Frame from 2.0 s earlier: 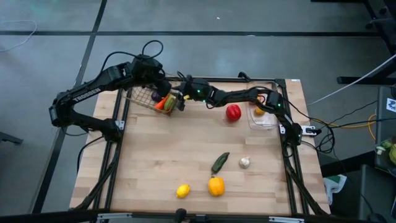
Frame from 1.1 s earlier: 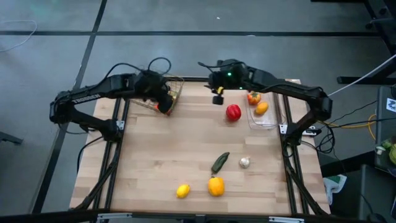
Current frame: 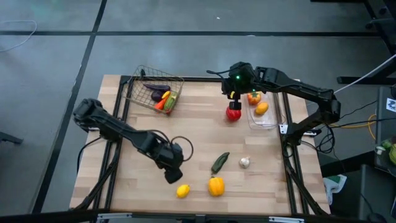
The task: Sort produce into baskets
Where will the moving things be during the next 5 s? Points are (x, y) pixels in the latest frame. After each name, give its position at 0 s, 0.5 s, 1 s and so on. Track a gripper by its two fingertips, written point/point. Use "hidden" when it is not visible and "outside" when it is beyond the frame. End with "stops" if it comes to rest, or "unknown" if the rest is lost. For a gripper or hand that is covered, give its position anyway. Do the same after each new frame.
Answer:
yellow lemon: (183, 191) (183, 191) (183, 191) (183, 191) hidden hidden hidden hidden (217, 162) (226, 139) (234, 114)
robot's left gripper: (170, 167)/(174, 173) (166, 173)/(173, 181) (179, 184)/(185, 191) (180, 183)/(186, 190) (181, 189)/(187, 197) (185, 192)/(190, 200) (191, 189)/(195, 195) (201, 185)/(204, 191) (215, 164)/(218, 169) (226, 138)/(228, 143) (233, 110)/(236, 115)
robot's right gripper: (223, 93)/(223, 88) (223, 93)/(223, 89) (223, 93)/(223, 89) (224, 94)/(224, 89) (224, 94)/(225, 90) (225, 94)/(226, 89) (241, 90)/(242, 85) (240, 107)/(240, 103) (236, 114)/(236, 111) (236, 116)/(236, 113) (237, 106)/(237, 101)

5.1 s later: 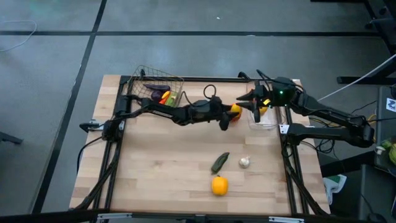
yellow lemon: (236, 110) (247, 110) (247, 109) (246, 109) (257, 128) (267, 146) (275, 161) stops
robot's left gripper: (235, 108)/(239, 113) (254, 105)/(257, 111) (252, 104)/(257, 110) (251, 104)/(256, 110) (252, 105)/(257, 113) (255, 99)/(259, 109) (249, 91)/(254, 102) (234, 82)/(237, 94) (219, 81)/(224, 91) (221, 86)/(225, 96) (222, 87)/(225, 98)
robot's right gripper: (237, 104)/(237, 99) (236, 102)/(236, 97) (236, 101)/(236, 97) (236, 101)/(236, 97) (237, 101)/(237, 97) (254, 115)/(254, 111) (261, 125)/(259, 121) (257, 127)/(255, 124) (260, 142)/(260, 138) (265, 155)/(265, 151) (274, 158)/(279, 150)

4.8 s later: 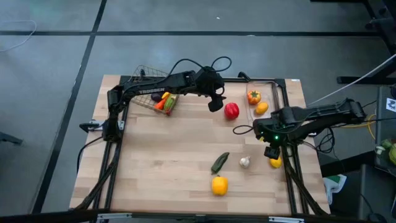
yellow lemon: (275, 160) (275, 160) (275, 160) (276, 161) (277, 162) (276, 163) (272, 159) (253, 137) (245, 118) (254, 104) (255, 105)
robot's left gripper: (222, 87)/(225, 98) (221, 87)/(225, 98) (221, 87)/(225, 98) (222, 89)/(226, 100) (222, 90)/(226, 101) (222, 90)/(226, 101) (222, 90)/(226, 101) (214, 81)/(217, 93) (200, 77)/(204, 90) (203, 97)/(206, 109) (205, 107)/(207, 119)
robot's right gripper: (270, 158)/(272, 153) (271, 154)/(278, 145) (270, 157)/(279, 149) (272, 162)/(281, 154) (273, 165)/(282, 157) (271, 165)/(278, 160) (265, 165)/(271, 160) (247, 145)/(252, 140) (239, 119)/(244, 113) (251, 110)/(256, 104) (255, 107)/(260, 99)

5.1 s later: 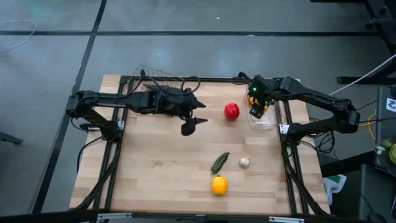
yellow lemon: (256, 105) (262, 122) (259, 122) (257, 122) (254, 121) hidden hidden hidden (255, 121) stops
robot's right gripper: (255, 107)/(260, 99) (256, 109)/(262, 99) (255, 109)/(261, 99) (251, 113)/(256, 103) (242, 111)/(248, 103) (240, 122)/(244, 113) (240, 143)/(239, 131) (230, 157)/(227, 145) (228, 161)/(224, 150) (226, 163)/(221, 152) (225, 161)/(223, 156)

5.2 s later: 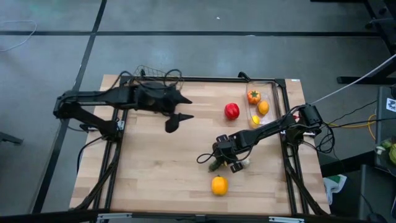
dark green cucumber: (218, 163) (212, 155) (204, 144) (193, 133) (187, 126) (186, 125) (186, 124) (184, 119) (181, 108) (179, 101) hidden
robot's left gripper: (192, 103)/(193, 116) (167, 106)/(171, 117) (164, 114)/(169, 125) (170, 117)/(175, 128) (176, 117)/(181, 129) (176, 118)/(180, 129) (177, 119)/(180, 128) (178, 121)/(179, 126) (177, 113)/(179, 118) (172, 96)/(175, 102) (159, 79)/(163, 84)
robot's right gripper: (224, 160)/(223, 156) (221, 156)/(220, 152) (206, 138)/(206, 135) (193, 128)/(193, 124) (193, 128)/(193, 124) (188, 128)/(189, 125) (186, 127)/(186, 123) (186, 127)/(186, 123) (186, 127)/(187, 117) (198, 122)/(200, 113) (204, 132)/(205, 122)

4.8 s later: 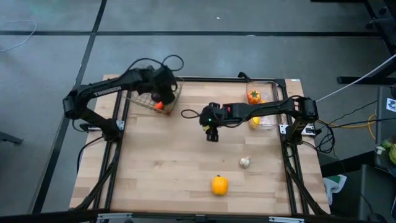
round purple vegetable: (157, 96) (157, 96) (157, 96) (157, 96) (158, 96) (158, 95) (155, 97) (151, 98) stops
robot's left gripper: (163, 83)/(167, 88) (160, 83)/(165, 87) (162, 89)/(166, 93) (162, 88)/(165, 93) (164, 86)/(167, 90) (163, 83)/(167, 87) (161, 82)/(168, 88) (163, 83)/(169, 90) (172, 81)/(177, 88) (189, 104)/(193, 112) (206, 128)/(208, 139)
robot's right gripper: (204, 130)/(205, 121) (204, 132)/(205, 122) (204, 132)/(204, 122) (203, 132)/(204, 122) (203, 132)/(204, 122) (203, 132)/(204, 122) (203, 132)/(204, 122) (205, 132)/(205, 122) (221, 118)/(223, 107) (239, 116)/(241, 106) (242, 148)/(241, 138)

